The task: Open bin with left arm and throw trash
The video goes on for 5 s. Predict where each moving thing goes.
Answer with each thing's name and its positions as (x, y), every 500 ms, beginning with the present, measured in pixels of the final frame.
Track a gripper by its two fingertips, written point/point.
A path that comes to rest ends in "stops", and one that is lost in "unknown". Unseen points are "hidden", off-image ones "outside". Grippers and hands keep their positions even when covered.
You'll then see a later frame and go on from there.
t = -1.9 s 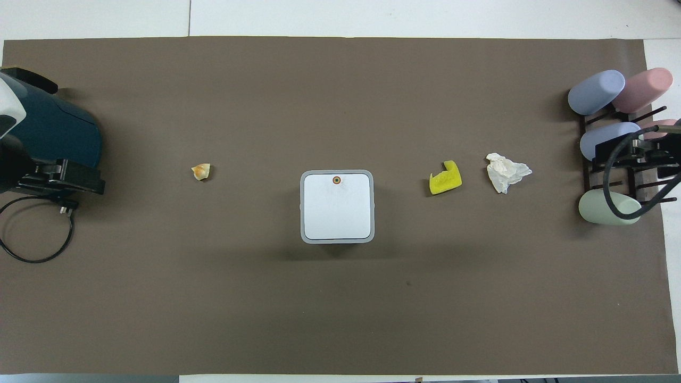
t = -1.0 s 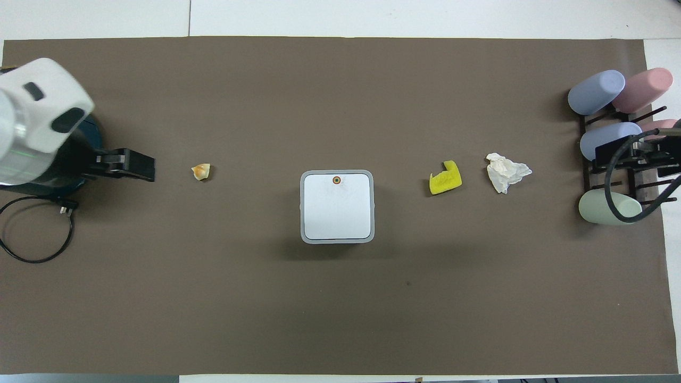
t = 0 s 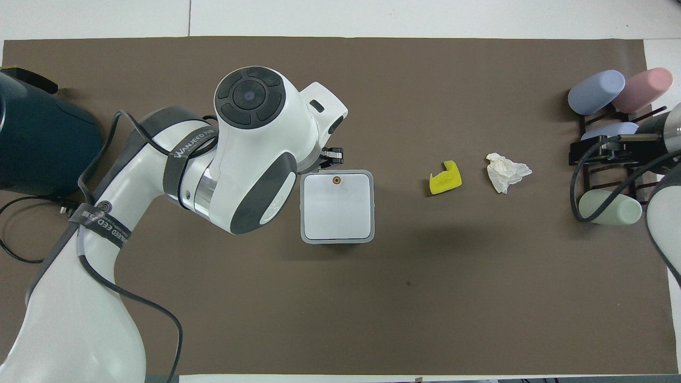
white bin lid: (337, 206) (337, 206) (337, 206) (337, 206) (337, 206) (337, 208) (337, 224) (337, 232) stops
crumpled white tissue: (508, 172) (508, 172) (508, 172) (508, 172) (508, 174) (511, 173) (497, 169) (414, 181) (361, 194) (352, 206) (350, 211)
robot's left gripper: (318, 166)/(317, 166) (329, 177)/(329, 177) (329, 177)/(329, 177) (334, 180)/(334, 180) (334, 180)/(334, 180) (304, 184)/(303, 184) (201, 177)/(195, 175) (217, 179)/(179, 172) (219, 167)/(182, 169) (217, 165)/(183, 169) (209, 166)/(192, 168)
robot's right gripper: (615, 162)/(562, 160) (573, 156)/(528, 151) (543, 170)/(507, 157) (526, 174)/(491, 163) (517, 172)/(491, 167) (507, 165)/(505, 165) (499, 161)/(496, 160) (409, 173)/(406, 173) (353, 190)/(350, 189) (368, 194)/(338, 185) (401, 179)/(360, 171)

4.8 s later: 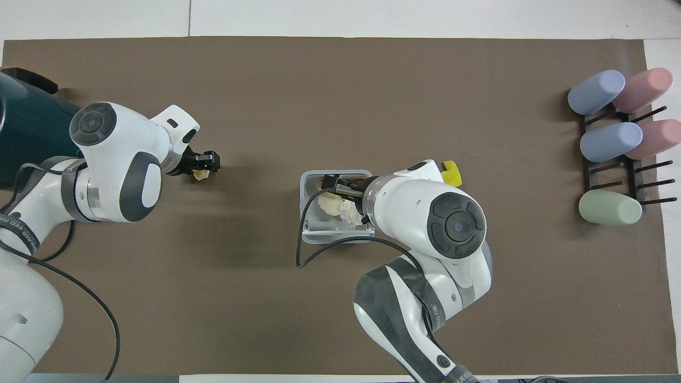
small beige food scrap: (200, 171) (202, 172) (204, 158) (231, 145) hidden (330, 206) (327, 208) (320, 211) (315, 213) stops
yellow peel piece: (446, 179) (446, 179) (446, 179) (446, 179) (447, 176) (447, 170) (432, 164) (383, 172) (338, 194) (329, 205) (330, 206)
robot's left gripper: (210, 166)/(191, 168) (208, 166)/(195, 168) (203, 161)/(195, 162) (243, 135)/(235, 137) (330, 182)/(322, 183) (340, 194)/(313, 197) (331, 183)/(288, 189) (192, 143)/(146, 152) (91, 163)/(35, 166) (105, 174)/(50, 173) (103, 171)/(47, 169)
robot's right gripper: (376, 194)/(336, 184) (452, 161)/(413, 153) (457, 171)/(421, 177) (461, 174)/(428, 188) (463, 179)/(439, 189) (451, 179)/(451, 179) (444, 168)/(443, 168) (382, 183)/(382, 183) (337, 201)/(337, 201) (351, 208)/(324, 201) (413, 183)/(372, 173)

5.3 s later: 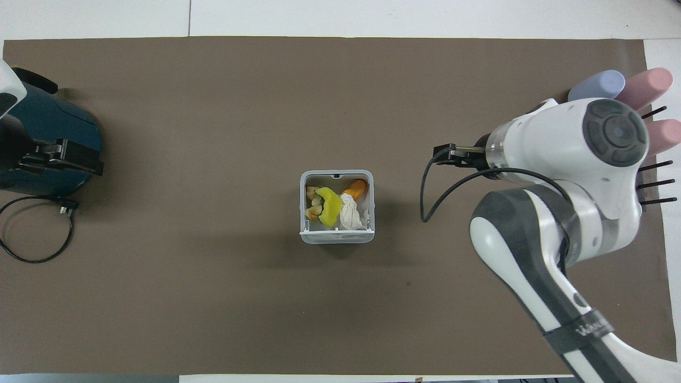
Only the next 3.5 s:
robot's right gripper: (483, 165)/(441, 160) (547, 162)/(500, 158) (591, 161)/(535, 157) (610, 168)/(550, 164) (613, 168)/(553, 164) (608, 168)/(548, 165) (631, 169)/(571, 169) (636, 170)/(576, 170)

